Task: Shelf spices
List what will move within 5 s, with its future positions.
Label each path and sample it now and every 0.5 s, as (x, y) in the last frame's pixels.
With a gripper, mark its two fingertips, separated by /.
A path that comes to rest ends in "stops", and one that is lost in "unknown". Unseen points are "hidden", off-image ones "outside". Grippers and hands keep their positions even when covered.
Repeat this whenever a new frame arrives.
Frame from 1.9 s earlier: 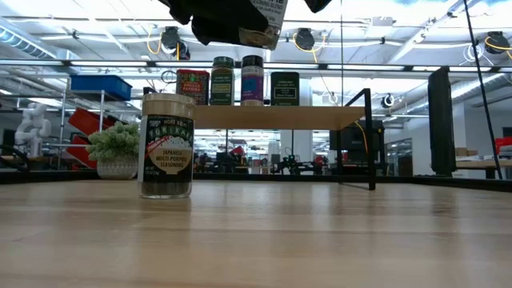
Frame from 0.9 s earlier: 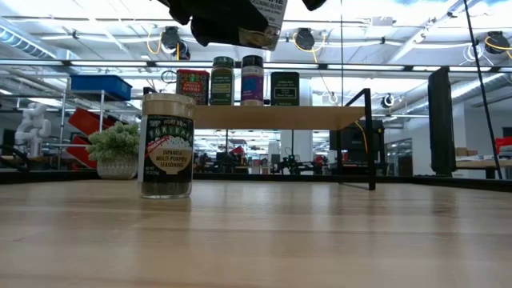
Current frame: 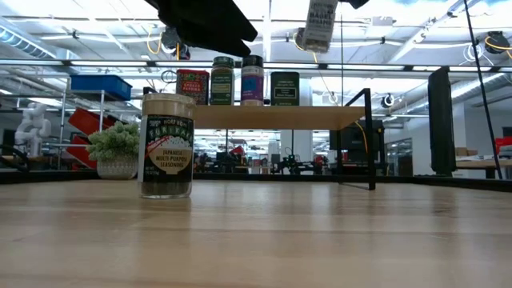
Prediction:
bagel sesame seasoning jar: (322, 18) (330, 50) (323, 72) (316, 85) stops
robot's left gripper: (250, 54)/(255, 38) (250, 54)/(255, 39) (250, 54)/(254, 39) (246, 60)/(249, 47) (246, 59)/(249, 47) (246, 59)/(249, 46) (246, 59)/(249, 46) (245, 61)/(248, 48) (245, 61)/(248, 48) (213, 46)/(211, 29) (170, 73)/(163, 65)
robot's right gripper: outside (326, 29)/(322, 36) (318, 57)/(314, 64) (313, 66)/(308, 73) (310, 62)/(306, 70) (310, 64)/(305, 72) (308, 67)/(304, 76) (308, 65)/(304, 75) (306, 49)/(301, 60) (323, 6)/(315, 18) outside/(339, 8)

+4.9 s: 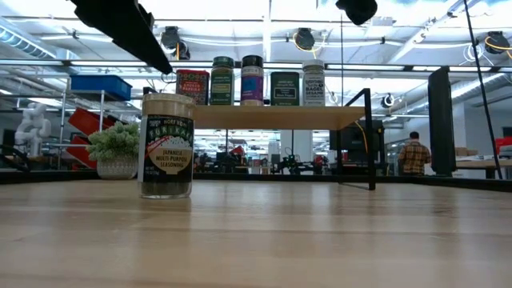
furikake seasoning jar: (166, 146) (167, 146) (168, 146) (169, 146) (169, 146) (176, 142) (195, 123) (222, 94) (222, 92) stops
robot's left gripper: (171, 72)/(166, 65) (161, 84)/(154, 74) (165, 110)/(157, 108) (181, 119)/(176, 121) (180, 120)/(174, 120) (187, 116)/(176, 114) (206, 93)/(196, 87) (229, 71)/(220, 59) (231, 68)/(221, 54) stops
robot's right gripper: outside/(336, 6) (372, 12)/(343, 35) outside/(342, 24) (375, 5)/(342, 29) (376, 8)/(343, 32) (352, 26)/(324, 47) (280, 72)/(267, 92) (246, 62)/(239, 94) (217, 76)/(214, 101) (218, 79)/(214, 98) (216, 70)/(212, 93)

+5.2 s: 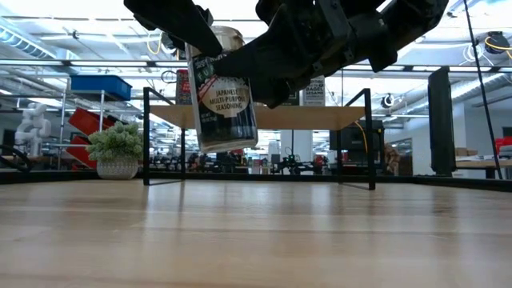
furikake seasoning jar: (222, 90) (223, 94) (229, 87) (273, 60) (317, 32) (344, 20) (345, 33) (341, 56) (338, 69) (331, 77) (330, 83)
robot's left gripper: (231, 67)/(221, 53) (238, 57)/(227, 35) (223, 23)/(218, 3) outside outside outside outside outside stops
robot's right gripper: (216, 72)/(212, 92) (217, 73)/(213, 93) (224, 70)/(216, 91) outside outside (340, 14)/(336, 25) (343, 22)/(338, 34) (338, 47)/(335, 57) (335, 59)/(331, 70) (327, 69)/(324, 78) (326, 78)/(323, 88)

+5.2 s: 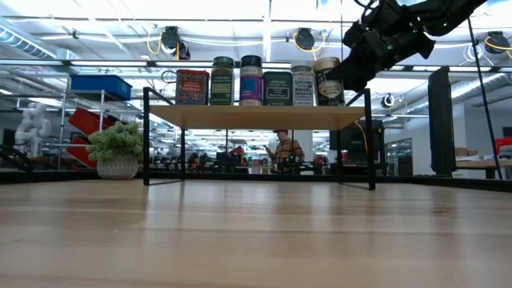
robot's left gripper: outside outside outside outside outside outside (202, 1)/outside (236, 41)/(236, 40) (228, 78)/(228, 78) (212, 100)/(212, 99) (194, 113)/(194, 113)
robot's right gripper: (326, 79)/(323, 89) (332, 79)/(329, 89) (334, 75)/(330, 86) (330, 70)/(327, 81) (341, 42)/(337, 54) (392, 7)/(378, 34) (395, 53)/(380, 73) (390, 81)/(389, 82) (384, 79)/(384, 79) (388, 80)/(388, 80) (394, 98)/(394, 98)

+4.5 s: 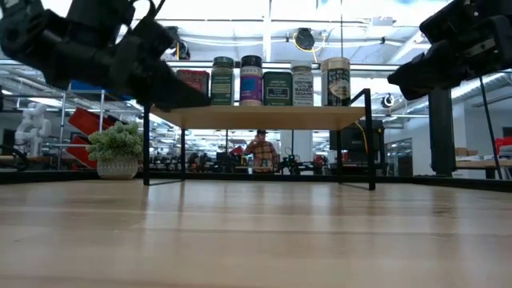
robot's left gripper: (212, 100)/(212, 99) (194, 113)/(194, 113) (169, 110)/(168, 110) (165, 108)/(165, 108) (159, 99)/(158, 99) (150, 94)/(150, 94) (142, 92)/(142, 92) (134, 84)/(134, 84) (131, 78)/(131, 78) stops
robot's right gripper: (388, 80)/(388, 80) (394, 98)/(394, 98) (394, 101)/(394, 101) (397, 112)/(397, 112) (402, 95)/(402, 95) (399, 92)/(399, 92) (399, 92)/(399, 92) (399, 92)/(399, 92) (403, 89)/(403, 89) (405, 77)/(405, 77) (401, 80)/(401, 80)

